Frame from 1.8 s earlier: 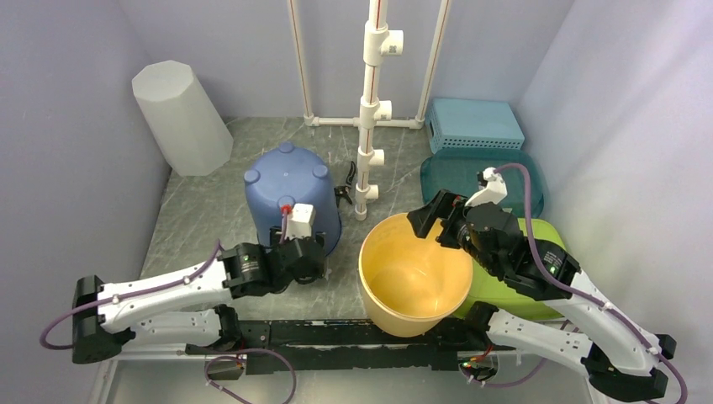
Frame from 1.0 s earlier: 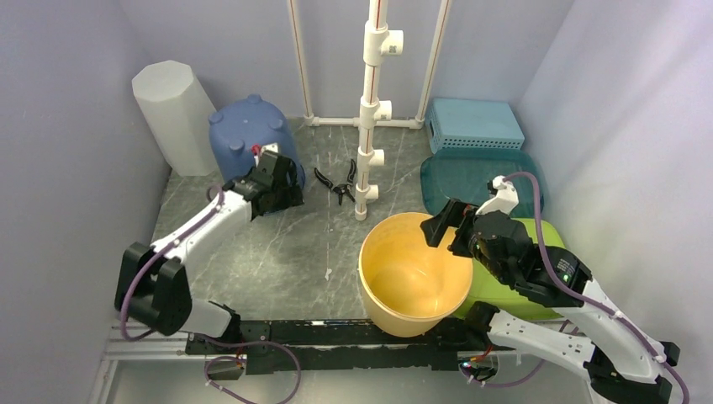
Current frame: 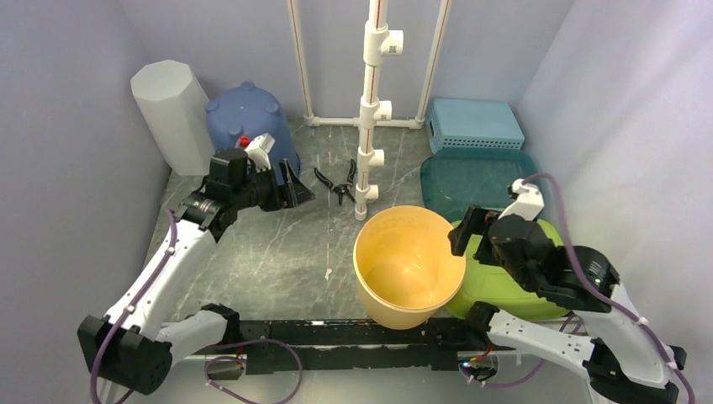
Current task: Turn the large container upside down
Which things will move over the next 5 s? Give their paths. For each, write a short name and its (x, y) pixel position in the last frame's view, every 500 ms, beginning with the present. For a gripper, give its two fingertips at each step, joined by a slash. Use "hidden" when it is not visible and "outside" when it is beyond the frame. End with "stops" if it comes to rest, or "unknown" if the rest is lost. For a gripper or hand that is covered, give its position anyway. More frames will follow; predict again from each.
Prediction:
yellow capybara bucket: (409, 267) (374, 258) (340, 249) (313, 251) (317, 252) (330, 258) (345, 264) (350, 287) (354, 299) (358, 305) (358, 292)
robot's left gripper: (293, 199)/(313, 196) (297, 217)/(314, 214) (276, 219)/(299, 219) (265, 221)/(288, 222) (255, 243)/(280, 239) (260, 250)/(284, 243) (267, 251)/(289, 243) (274, 250)/(295, 242) (274, 251)/(294, 243) (273, 252)/(294, 244) (267, 258)/(288, 249)
robot's right gripper: (451, 233)/(488, 239) (429, 250)/(437, 250) (386, 235)/(389, 236) (363, 253)/(366, 254) (363, 260)/(369, 262) (373, 273)/(394, 277) (389, 258)/(419, 263) (401, 246)/(428, 249) (386, 255)/(392, 255) (384, 252)/(389, 252) (386, 236)/(391, 238)

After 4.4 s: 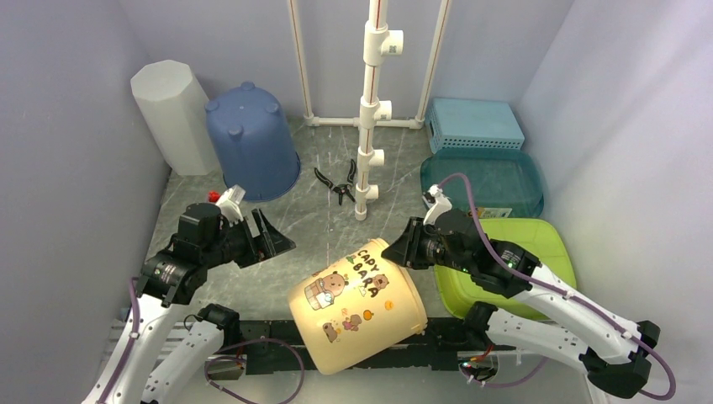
yellow capybara bucket: (358, 306) (358, 296) (359, 275) (360, 273) (354, 272) (345, 265) (335, 258) (340, 263) (343, 267) (336, 261) (325, 253)
robot's right gripper: (384, 253)/(389, 253) (385, 240)/(390, 241) (397, 222)/(400, 225) (393, 227)/(411, 238) (397, 260)/(410, 259) (387, 250)/(390, 251) (378, 232)/(380, 234) (377, 241)/(391, 246) (392, 261)/(396, 261) (383, 247)/(386, 248) (358, 227)/(360, 229)

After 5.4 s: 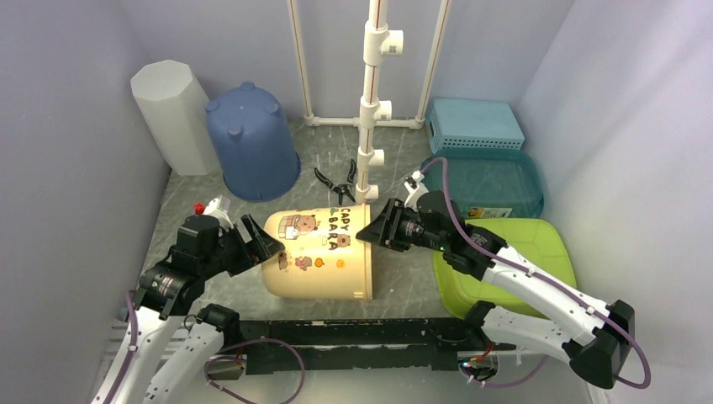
yellow capybara bucket: (319, 252) (320, 250) (320, 250) (320, 250) (320, 249) (321, 247) (321, 245) (321, 247) (321, 248) (325, 245) (333, 239)
robot's left gripper: (259, 257)/(282, 245) (260, 252)/(283, 240) (260, 253)/(283, 241) (260, 254)/(283, 242) (259, 256)/(282, 244) (257, 263)/(281, 252) (256, 264)/(281, 253) (256, 258)/(281, 246) (267, 245)/(290, 237) (272, 235)/(292, 228) (281, 224)/(299, 220)
robot's right gripper: (358, 235)/(368, 238) (375, 236)/(400, 235) (359, 237)/(389, 232) (407, 221)/(438, 221) (362, 240)/(389, 235) (361, 240)/(375, 237) (364, 225)/(373, 225) (363, 227)/(370, 227) (361, 229)/(366, 230) (361, 238)/(365, 239) (373, 248)/(376, 250)

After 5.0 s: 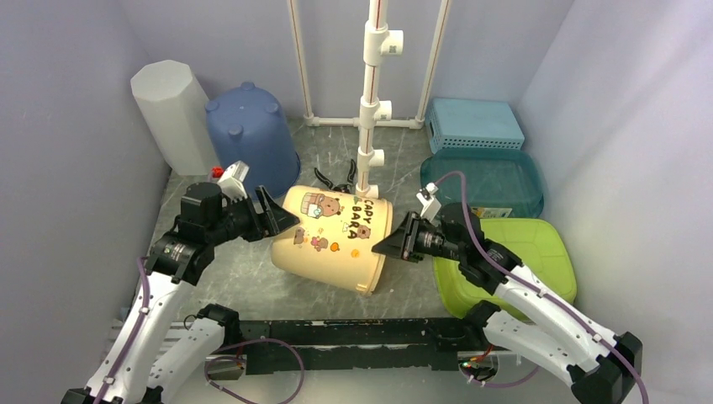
yellow capybara bucket: (333, 239) (342, 236) (351, 235) (356, 235) (360, 235) (367, 235) (409, 237) (387, 248) (381, 248) (375, 249) (360, 250)
robot's left gripper: (281, 224)/(299, 220) (291, 220)/(307, 219) (288, 227)/(303, 228) (283, 228)/(300, 228) (281, 230)/(300, 227) (283, 227)/(301, 223) (286, 226)/(304, 221) (286, 230)/(304, 224) (280, 237)/(300, 231) (279, 238)/(299, 236) (279, 216)/(295, 221)
robot's right gripper: (373, 249)/(376, 250) (384, 262)/(386, 263) (394, 267)/(395, 268) (400, 273)/(400, 274) (403, 277)/(404, 279) (405, 280)/(407, 283) (419, 300)/(421, 302) (429, 271)/(439, 276) (459, 228)/(490, 243) (428, 244)/(457, 256) (411, 244)/(434, 253)

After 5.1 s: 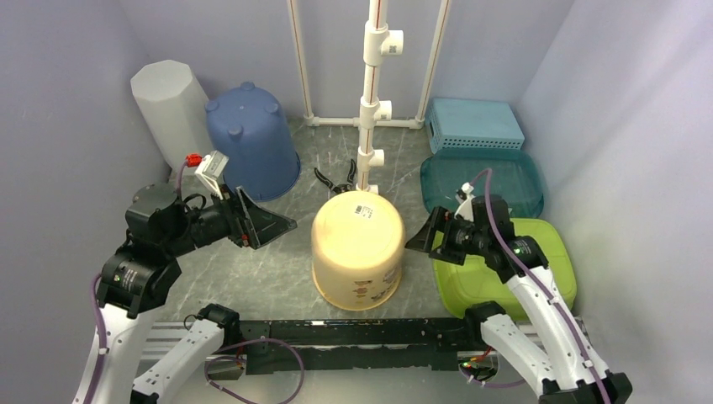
yellow capybara bucket: (358, 250) (321, 248) (321, 248) (300, 243) (270, 237) (263, 234) (251, 228) (221, 218) (193, 210) stops
robot's left gripper: (279, 216)/(296, 221) (278, 220)/(295, 224) (280, 220)/(297, 223) (285, 217)/(302, 219) (279, 219)/(297, 221) (319, 227)/(342, 232) (308, 239)/(339, 246) (260, 235)/(292, 231) (242, 247)/(272, 235) (258, 246)/(285, 236) (282, 240)/(307, 233)
robot's right gripper: (407, 245)/(429, 254) (364, 262)/(390, 265) (391, 265)/(410, 269) (355, 262)/(369, 264) (313, 275)/(330, 272) (399, 258)/(419, 267) (427, 250)/(451, 264) (409, 253)/(437, 265) (404, 256)/(437, 265) (412, 243)/(448, 249) (441, 213)/(476, 223)

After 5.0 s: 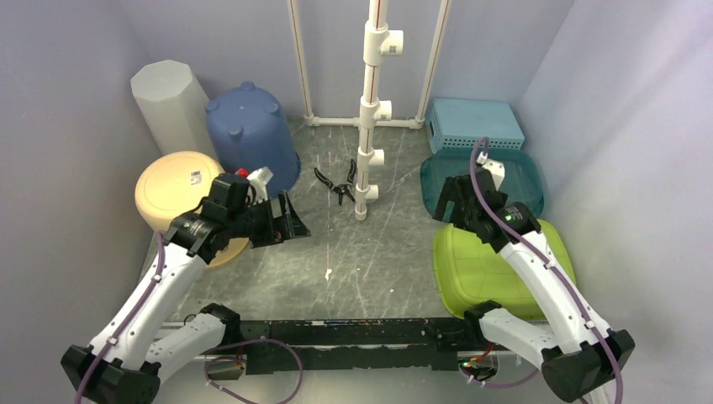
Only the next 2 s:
robot's left gripper: (283, 239)/(309, 233) (278, 215)/(308, 211) (253, 184)/(288, 183) (221, 175)/(256, 167) (222, 183)/(257, 175)
robot's right gripper: (441, 211)/(476, 222) (434, 200)/(468, 210) (441, 193)/(475, 204) (444, 193)/(480, 202) (436, 196)/(471, 202)

